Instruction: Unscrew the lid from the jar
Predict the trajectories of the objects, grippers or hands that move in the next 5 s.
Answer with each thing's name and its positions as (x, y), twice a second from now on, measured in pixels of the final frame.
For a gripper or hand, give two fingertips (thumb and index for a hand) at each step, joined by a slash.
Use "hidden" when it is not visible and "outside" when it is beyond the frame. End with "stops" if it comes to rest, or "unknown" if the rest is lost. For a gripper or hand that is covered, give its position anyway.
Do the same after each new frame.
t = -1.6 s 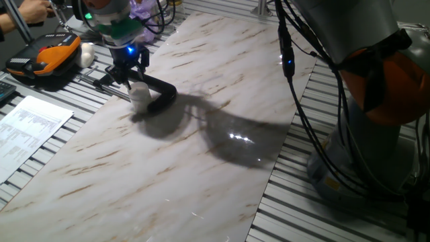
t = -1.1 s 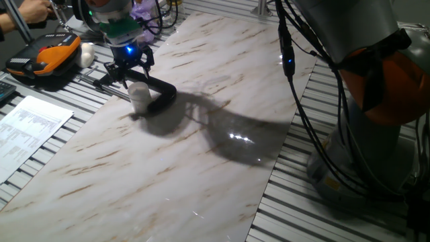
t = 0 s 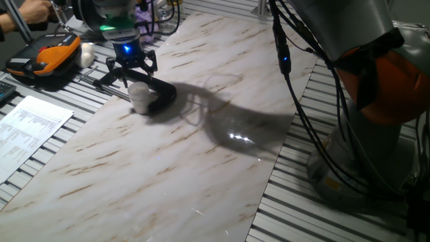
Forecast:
gripper: (127, 85)/(149, 82) (127, 84)/(149, 82) (124, 81)/(151, 82) (125, 80)/(150, 84) (126, 78)/(148, 86) (128, 77)/(147, 88) (130, 76)/(145, 89) (131, 77)/(143, 91) (130, 78)/(143, 92) stops

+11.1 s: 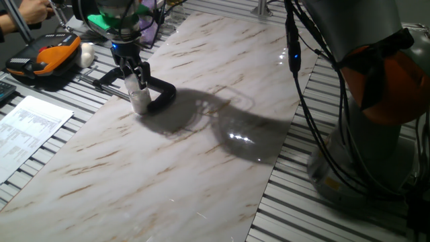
translucent white jar lid: (135, 81) (134, 81) (133, 81) (134, 77) (136, 71) (140, 67) (145, 66) (150, 65) (153, 62) (156, 60) (159, 57)
human hand: (48, 3)/(52, 10) (48, 4)/(51, 10) (47, 6)/(50, 10) (47, 4)/(50, 8) (49, 2)/(52, 5) (51, 1)/(54, 4) (52, 1)/(55, 4) stops
gripper: (128, 78)/(141, 86) (127, 78)/(142, 86) (125, 81)/(140, 88) (125, 75)/(142, 81) (128, 66)/(147, 70) (129, 67)/(148, 68) (134, 64)/(154, 64) (141, 65)/(160, 65) (144, 66)/(163, 65) (147, 62)/(166, 59) (151, 61)/(169, 56)

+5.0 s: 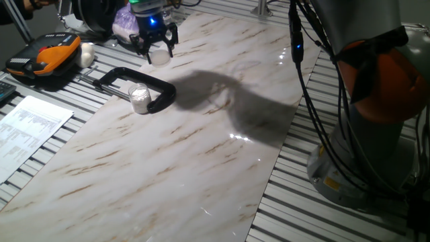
translucent white jar lid: (159, 57) (163, 57) (167, 57) (170, 58) (173, 58) (175, 60) (177, 62) (178, 66) (179, 68) (180, 71) (182, 75)
human hand: (56, 0)/(58, 3) (56, 0)/(58, 3) (57, 0)/(59, 3) (58, 0)/(60, 3) (58, 0)/(60, 3) (59, 1)/(61, 4) (60, 1)/(62, 5) (59, 2)/(62, 6) (58, 3)/(62, 8) (58, 4)/(62, 10) (57, 5)/(62, 12)
gripper: (151, 61)/(169, 56) (154, 61)/(171, 54) (159, 63)/(173, 55) (162, 63)/(176, 55) (165, 63)/(178, 55) (167, 65)/(180, 56) (170, 68)/(182, 59) (170, 71)/(183, 62) (171, 74)/(183, 65) (172, 77)/(184, 68) (174, 79)/(186, 71)

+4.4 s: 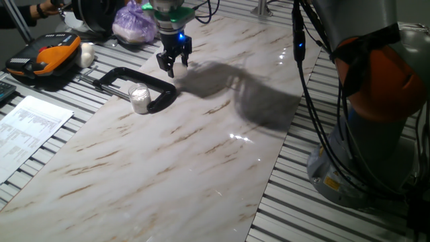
translucent white jar lid: (179, 70) (182, 74) (183, 76) (184, 77) (185, 79) (187, 80) (187, 80) (187, 81) (187, 85) stops
gripper: (172, 76)/(184, 67) (173, 78)/(185, 70) (175, 81)/(187, 72) (175, 83)/(187, 74) (177, 84)/(189, 75) (179, 84)/(191, 75) (180, 84)/(192, 75) (180, 84)/(192, 75) (177, 83)/(193, 71) (175, 75)/(187, 67) (170, 71)/(176, 67)

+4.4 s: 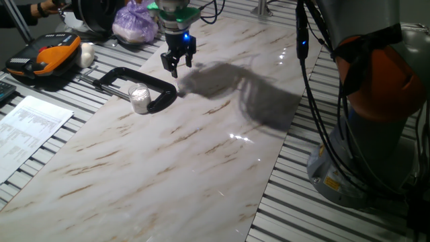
human hand: (57, 2)/(61, 9) (56, 1)/(59, 7) (54, 1)/(58, 5) (53, 0)/(56, 3) (52, 1)/(54, 4) (48, 0)/(52, 3) outside outside outside outside outside
gripper: (175, 76)/(188, 66) (172, 72)/(180, 67) (163, 67)/(163, 67) (157, 69)/(157, 69) (152, 72)/(152, 72) (147, 70)/(147, 70) (145, 68)/(145, 68) (139, 65)/(139, 65) (135, 65)/(135, 65) stops

